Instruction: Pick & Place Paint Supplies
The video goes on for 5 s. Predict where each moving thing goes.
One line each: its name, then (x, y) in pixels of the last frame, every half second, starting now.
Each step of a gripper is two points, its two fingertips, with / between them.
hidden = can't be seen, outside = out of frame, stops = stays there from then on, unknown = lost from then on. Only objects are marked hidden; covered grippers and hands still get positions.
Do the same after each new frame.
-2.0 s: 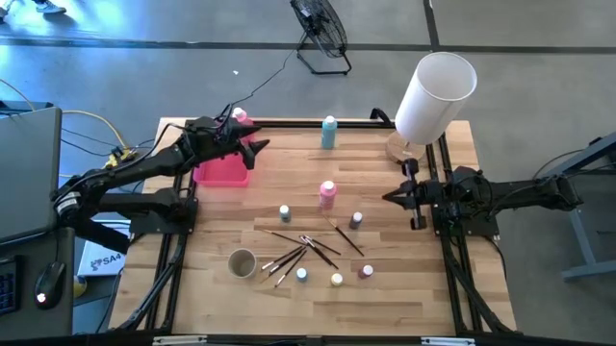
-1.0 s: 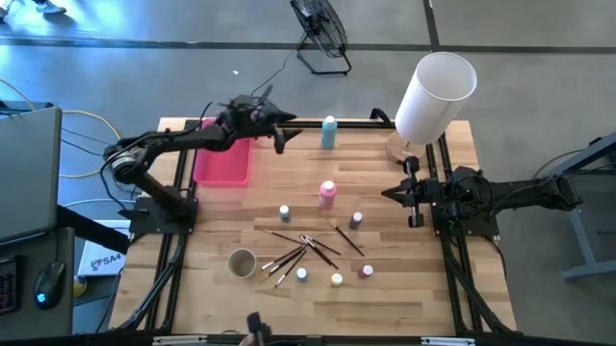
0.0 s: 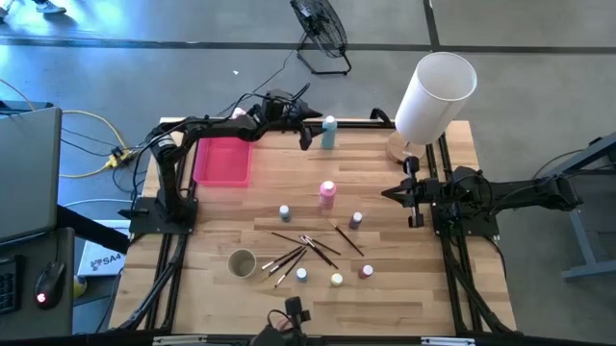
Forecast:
large teal paint bottle with white cap: (328, 134) (328, 134) (328, 134) (328, 133) (328, 133) (328, 133) (329, 134) (329, 136) (325, 132) (310, 126) (288, 117)
robot's left gripper: (323, 115)/(327, 129) (329, 114)/(334, 127) (329, 114)/(334, 126) (330, 117)/(333, 123) (330, 118)/(333, 124) (330, 119)/(333, 124) (331, 119)/(333, 125) (332, 121)/(334, 127) (327, 116)/(329, 122) (317, 107)/(319, 113) (289, 96)/(291, 102)

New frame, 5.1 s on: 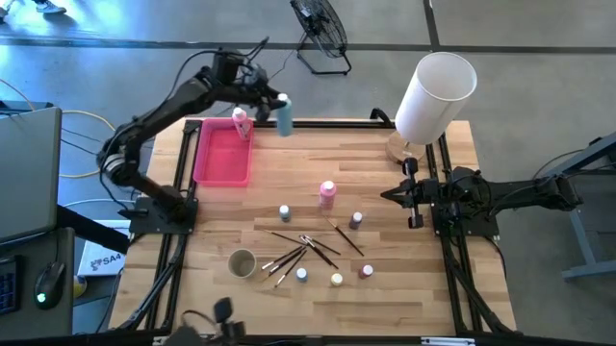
large teal paint bottle with white cap: (284, 115) (259, 123) (235, 130) (220, 134) (219, 132) (227, 136) (232, 136) (235, 138) stops
robot's left gripper: (281, 97)/(283, 103) (254, 101)/(257, 108) (233, 117)/(238, 122) (215, 118)/(221, 122) (213, 116)/(220, 119) (221, 123)/(228, 125) (225, 122)/(232, 124) (231, 122)/(237, 124) (234, 124)/(241, 126) stops

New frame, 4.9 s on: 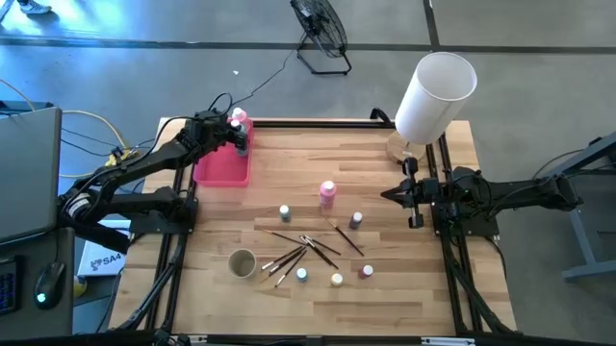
robot's left gripper: (235, 124)/(241, 127) (231, 122)/(243, 127) (227, 119)/(239, 124) (233, 135)/(239, 139) (237, 142)/(239, 143) (230, 157)/(230, 157) (235, 160)/(235, 160) (238, 159)/(238, 159) (242, 158)/(242, 158) (238, 154)/(238, 154) (238, 150)/(238, 150)

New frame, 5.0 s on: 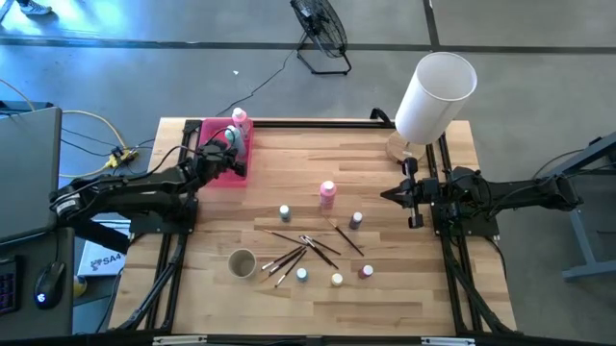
large teal paint bottle with white cap: (235, 141) (235, 139) (234, 136) (231, 133) (229, 131) stops
robot's left gripper: (238, 150)/(238, 150) (237, 145)/(237, 145) (240, 144)/(240, 144) (236, 140)/(236, 140) (235, 136)/(235, 136) (236, 142)/(236, 142) (234, 135)/(234, 135) (243, 137)/(243, 137) (249, 142)/(249, 142) (258, 152)/(258, 152) (261, 159)/(261, 159)

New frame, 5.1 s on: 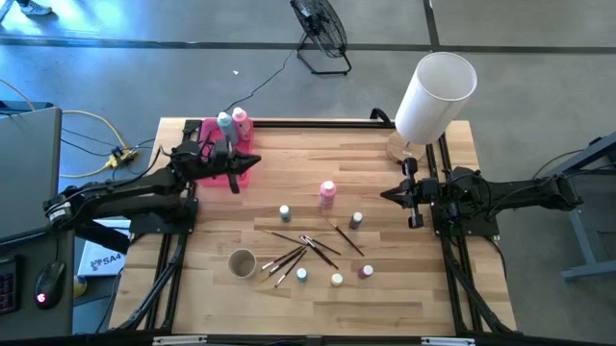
robot's left gripper: (262, 158)/(262, 158) (262, 157)/(262, 157) (263, 158)/(263, 158) (263, 158)/(263, 158) (263, 157)/(263, 157) (270, 163)/(270, 163) (293, 174)/(293, 174) (298, 179)/(298, 179) (294, 177)/(294, 177) (297, 170)/(297, 170) (301, 162)/(300, 173)

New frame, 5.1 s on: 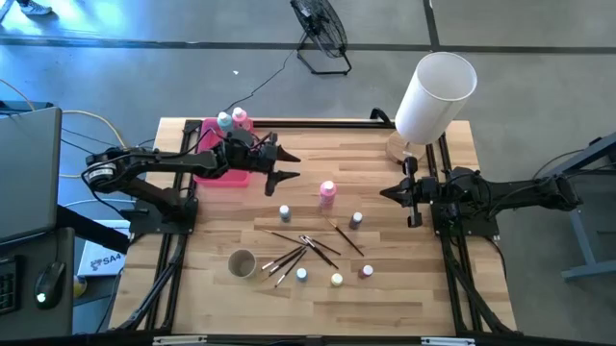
robot's left gripper: (301, 161)/(301, 175) (301, 164)/(300, 179) (301, 162)/(301, 177) (314, 171)/(312, 186) (328, 177)/(325, 191) (333, 181)/(329, 195) (333, 179)/(330, 193) (334, 179)/(331, 194) (334, 180)/(332, 195) stops

